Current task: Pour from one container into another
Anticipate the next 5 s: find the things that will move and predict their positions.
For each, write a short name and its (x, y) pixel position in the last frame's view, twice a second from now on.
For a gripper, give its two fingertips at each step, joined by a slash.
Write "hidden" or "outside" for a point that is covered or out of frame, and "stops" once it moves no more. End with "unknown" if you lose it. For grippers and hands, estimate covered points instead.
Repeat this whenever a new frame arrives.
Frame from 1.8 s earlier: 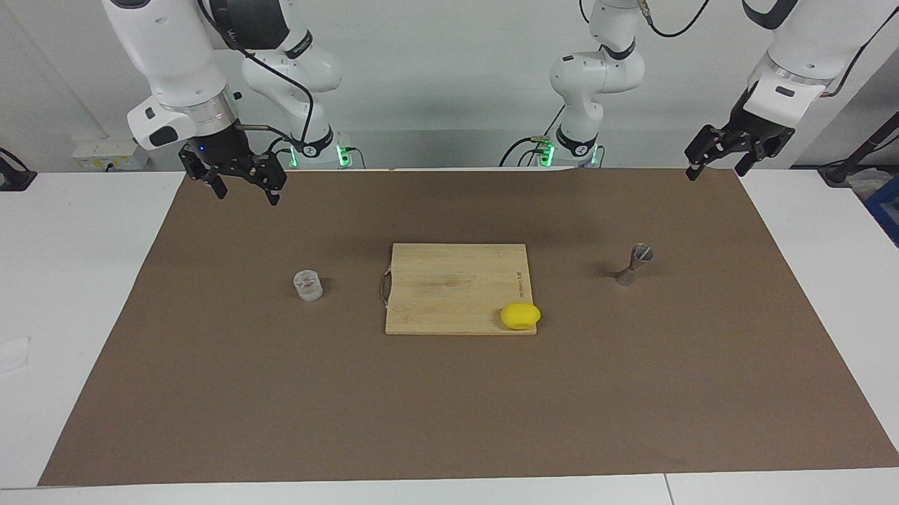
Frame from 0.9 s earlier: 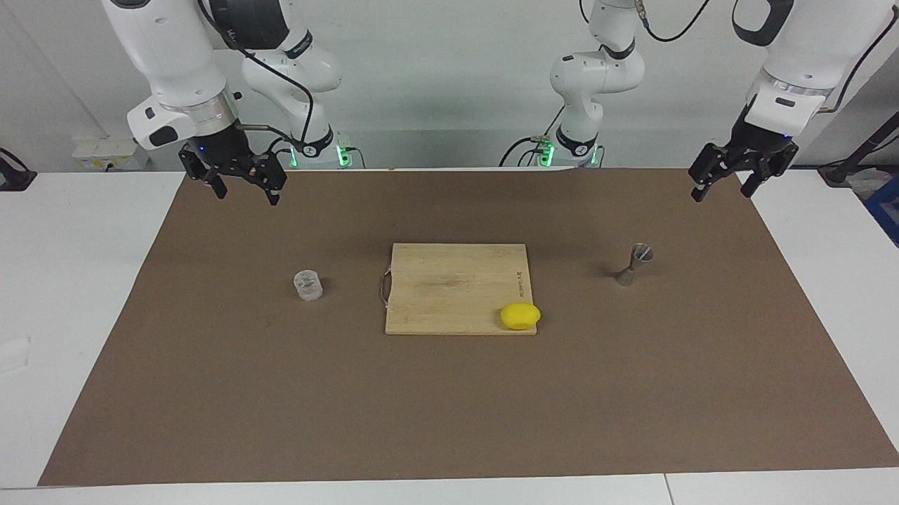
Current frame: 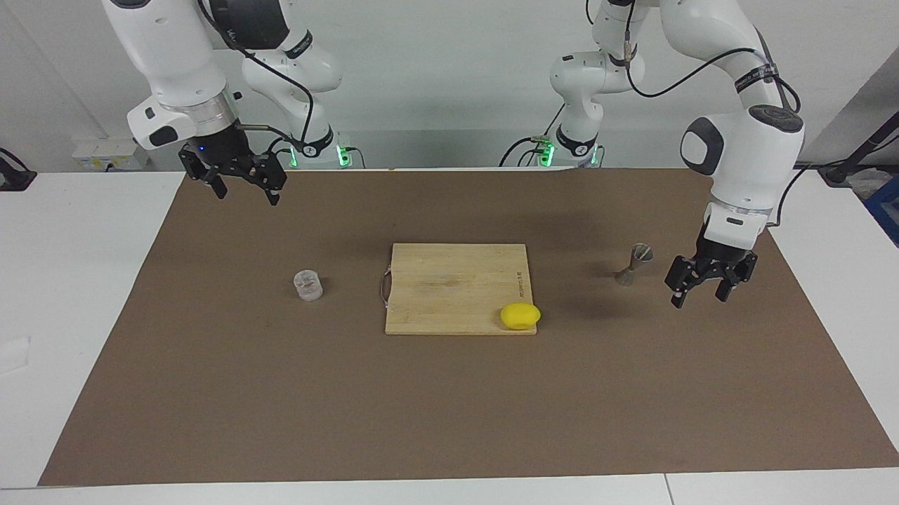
robot's left gripper: (679, 305)/(720, 299) (661, 299)/(701, 293) (621, 277)/(663, 275) (629, 260)/(664, 274) (639, 236)/(664, 264) (654, 240)/(670, 279) (652, 238)/(667, 277) (640, 231)/(652, 264) (634, 232)/(649, 264) (628, 234)/(643, 265) (628, 244)/(636, 261)

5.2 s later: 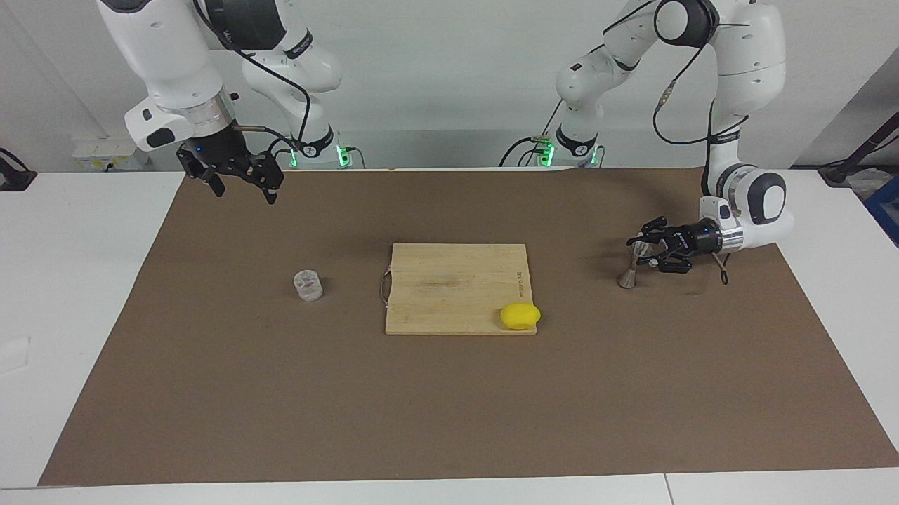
metal jigger: (634, 267) (617, 268) (553, 262) (488, 258) (433, 260) (426, 267) stops
robot's left gripper: (629, 245)/(638, 262) (616, 248)/(623, 267) (552, 240)/(554, 260) (481, 237)/(482, 257) (419, 241)/(423, 260) (413, 251)/(418, 269) (413, 250)/(418, 270) (429, 254)/(441, 287) (469, 249)/(482, 281) (529, 242)/(538, 272) (634, 225)/(642, 253)
robot's right gripper: (223, 193)/(271, 200) (223, 193)/(271, 200) (218, 190)/(259, 206) (232, 188)/(251, 216) (260, 217)/(264, 251) (273, 260)/(273, 296) (291, 263)/(290, 297) (299, 268)/(297, 300) (311, 274)/(310, 305) (315, 283)/(314, 300) (317, 288)/(315, 306)

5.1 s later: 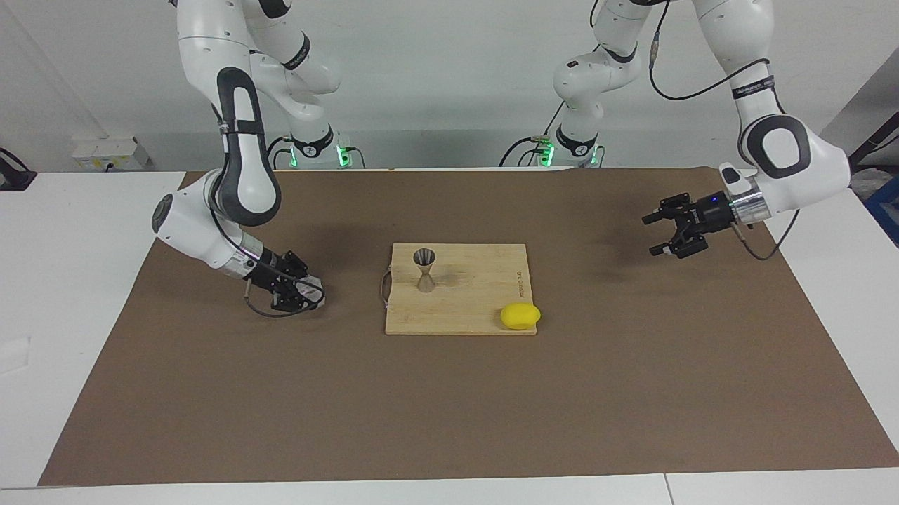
small clear glass: (310, 292) (307, 298) (304, 297) (321, 279) (372, 264) (398, 256) (396, 256) (399, 253) (400, 249) (403, 248) (393, 252)
robot's left gripper: (645, 223)/(653, 252) (707, 214)/(715, 244) (729, 199)/(749, 235) (713, 174)/(756, 206) (705, 184)/(755, 195) (695, 187)/(742, 190) (697, 185)/(743, 185) (685, 184)/(731, 186) (691, 184)/(738, 185) stops
robot's right gripper: (317, 290)/(315, 307) (313, 297)/(309, 314) (310, 297)/(305, 314) (328, 277)/(322, 295) (381, 260)/(378, 277) (398, 258)/(399, 275) (395, 255)/(400, 271) (397, 252)/(404, 267) (396, 249)/(404, 265) (404, 246)/(410, 262) (400, 249)/(403, 266)

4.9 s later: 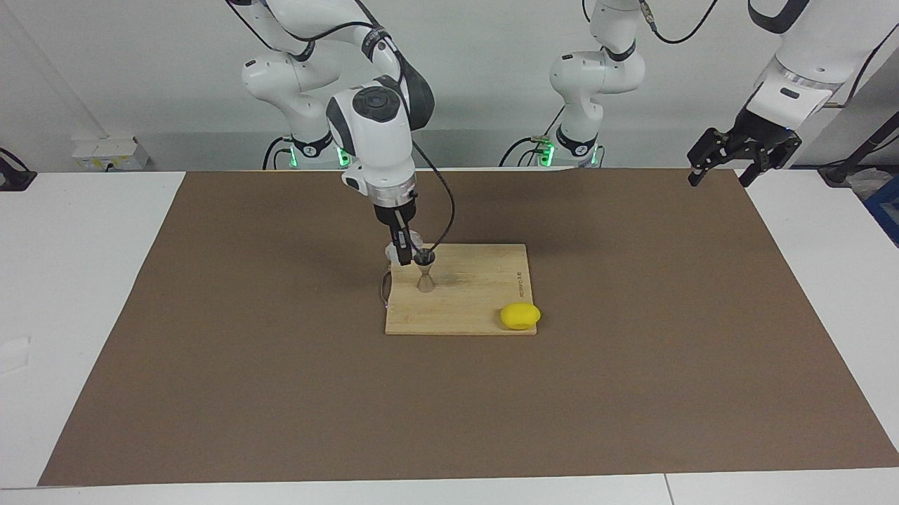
small clear glass: (402, 248) (371, 262) (333, 279) (301, 291) (288, 295) stops
robot's right gripper: (402, 247)/(406, 263) (389, 255)/(390, 273) (334, 279)/(332, 298) (308, 290)/(305, 308) (297, 291)/(294, 309) (290, 278)/(284, 311) (271, 262)/(273, 291) (261, 261)/(291, 276) (242, 244)/(283, 254) (231, 203)/(279, 212) (232, 186)/(281, 193)

